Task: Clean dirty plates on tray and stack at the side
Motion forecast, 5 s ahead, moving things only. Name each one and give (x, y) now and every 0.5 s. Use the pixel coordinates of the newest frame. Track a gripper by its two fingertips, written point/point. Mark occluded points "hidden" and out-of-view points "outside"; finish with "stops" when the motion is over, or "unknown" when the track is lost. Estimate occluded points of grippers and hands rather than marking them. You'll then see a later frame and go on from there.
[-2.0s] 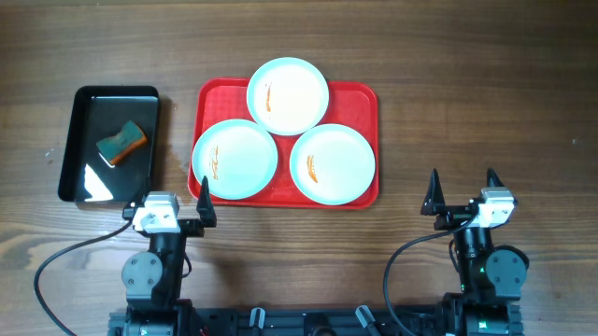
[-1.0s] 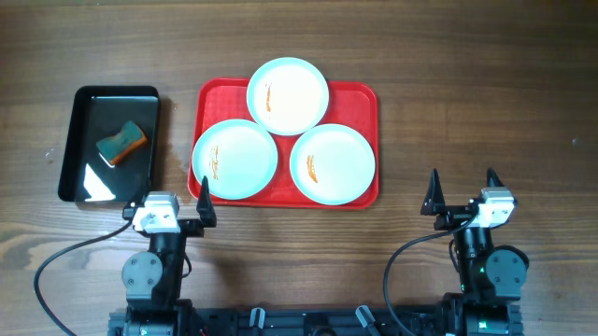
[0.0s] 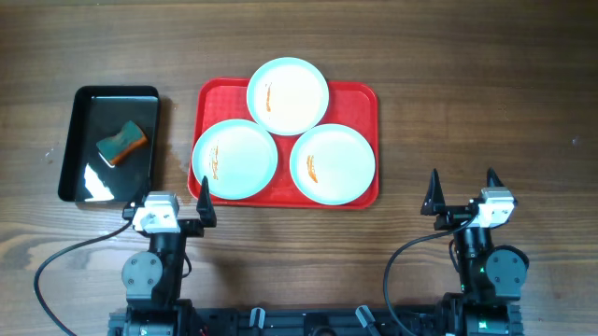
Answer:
robot's left gripper: (149, 179)/(201, 179) (149, 179)/(201, 179) (229, 193)/(257, 216) (145, 167)/(189, 147) (77, 156)/(107, 122) (96, 129)/(131, 139) (115, 141)/(122, 144) (101, 145)/(143, 138) (108, 151)/(139, 149) (120, 150)/(120, 150) (100, 136)/(135, 135)

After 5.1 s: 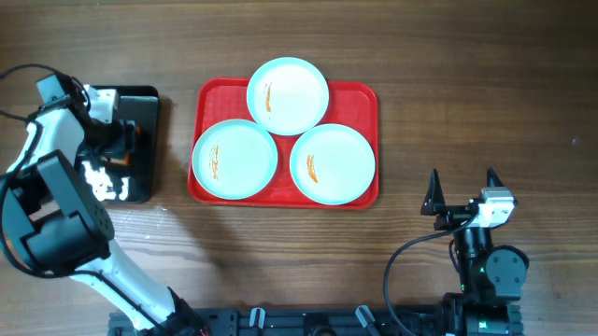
green and orange sponge: (121, 145) (120, 148) (118, 152) (122, 150) (124, 149) (125, 149) (117, 136) (102, 111) (86, 77) (76, 92) (98, 112)
robot's left gripper: (104, 138)/(137, 138) (109, 150)/(134, 149) (111, 134)/(126, 133) (104, 125)/(148, 123) (102, 142)/(130, 137) (116, 147)/(139, 144) (126, 142)/(126, 142) (94, 109)/(94, 109) (85, 71)/(85, 71) (79, 91)/(79, 91) (91, 83)/(91, 83)

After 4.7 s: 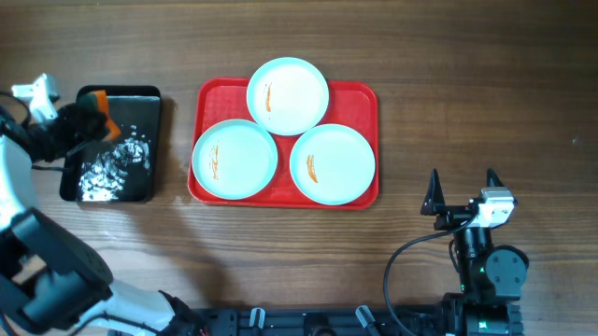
green and orange sponge: (100, 116) (96, 110) (69, 84) (64, 79) (88, 104) (100, 121) (101, 126) (102, 131) (98, 124) (86, 99) (74, 74)
robot's left gripper: (103, 114)/(103, 114) (102, 110)/(102, 110) (97, 101)/(97, 101) (59, 76)/(59, 76) (34, 53)/(34, 53) (38, 49)/(38, 49) (30, 38)/(30, 38) (66, 74)/(66, 74) (87, 93)/(87, 93) (67, 84)/(67, 84) (75, 81)/(75, 81)

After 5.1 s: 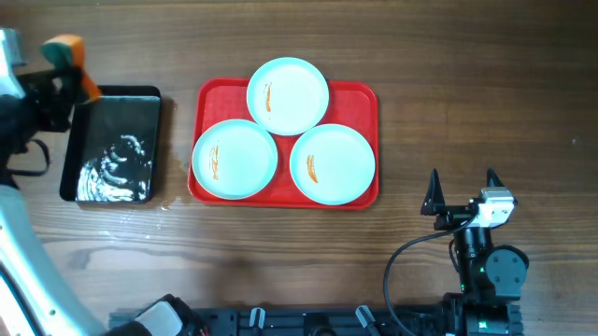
green and orange sponge: (72, 69) (222, 120) (249, 160) (243, 160) (242, 162) (237, 162) (235, 162) (227, 164) (229, 161) (239, 156) (244, 152)
light blue plate: (288, 96) (288, 96) (288, 96) (288, 96) (288, 96) (288, 96) (288, 96) (288, 96) (291, 95) (295, 93) (299, 91)
robot's left gripper: (79, 72)/(79, 72) (223, 120)/(223, 120) (251, 159)/(251, 159) (241, 158)/(242, 158) (242, 161)/(242, 161) (236, 162)/(237, 162) (234, 162)/(234, 162) (221, 164)/(222, 164) (221, 164)/(222, 163) (244, 148)/(244, 148) (251, 152)/(251, 152)
robot's right gripper: (435, 170)/(487, 169) (435, 170)/(487, 169) (436, 170)/(488, 169) (432, 167)/(442, 158) (342, 66)/(360, 74) (299, 100)/(313, 102) (270, 139)/(281, 138) (271, 143)/(282, 143) (270, 153)/(273, 153) (280, 147)/(281, 147) (281, 146)/(281, 146)

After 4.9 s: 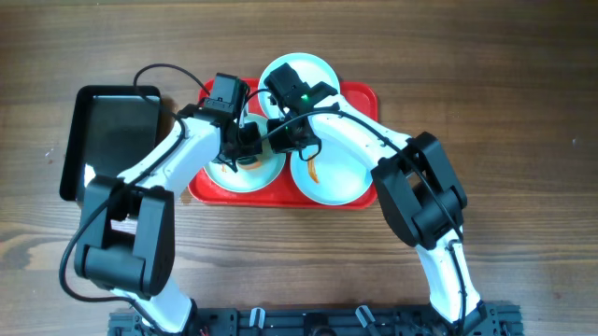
green and orange sponge: (247, 151) (232, 157) (241, 153) (253, 147) (223, 158) (225, 157) (219, 161) (212, 164) hidden (159, 152) (161, 152)
light blue plate: (244, 152) (240, 154) (242, 152) (245, 149) (237, 157) (235, 158) (235, 156) (235, 155) (233, 150) (241, 122) (245, 94)
robot's left gripper: (250, 149)/(250, 149) (238, 154)/(238, 154) (229, 147)/(229, 147) (252, 142)/(252, 141) (213, 150)/(214, 150) (221, 147)/(221, 147) (226, 163)/(226, 163) (194, 158)/(194, 158) (162, 132)/(163, 132) (160, 151)/(160, 151) (162, 152)/(163, 152)
robot's right gripper: (282, 146)/(282, 146) (279, 144)/(279, 144) (277, 145)/(277, 145) (281, 141)/(281, 141) (273, 146)/(273, 146) (273, 147)/(273, 147) (276, 145)/(276, 145) (271, 148)/(271, 148) (275, 144)/(275, 144) (279, 103)/(279, 103) (275, 77)/(275, 77)

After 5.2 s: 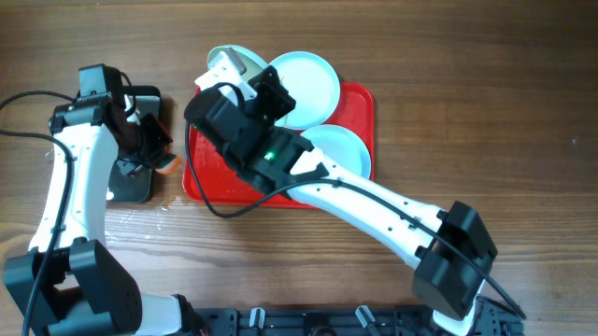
green and orange sponge: (162, 152) (162, 152) (164, 152) (166, 152) (173, 150) (173, 150) (173, 150) (179, 149) (188, 147) stops
light blue plate: (245, 86) (246, 101) (363, 74) (450, 95) (464, 131) stops
light blue plate: (299, 91) (299, 91) (299, 91) (299, 91) (299, 91) (299, 91) (292, 91) (257, 116) (230, 154) stops
robot's left gripper: (162, 152)/(163, 152) (163, 152)/(163, 152) (166, 152)/(166, 152) (166, 151)/(166, 151) (174, 148)/(174, 148) (175, 148)/(175, 148) (175, 148)/(175, 148) (175, 148)/(175, 148) (189, 146)/(189, 146) stops
robot's right gripper: (270, 69)/(271, 69) (276, 90)/(276, 90) (406, 81)/(407, 81) (492, 116)/(493, 116) (401, 84)/(421, 96) (325, 71)/(360, 75) (323, 86)/(335, 88) (294, 104)/(294, 104) (267, 149)/(270, 149) (249, 152)/(276, 150) (261, 151)/(263, 151)

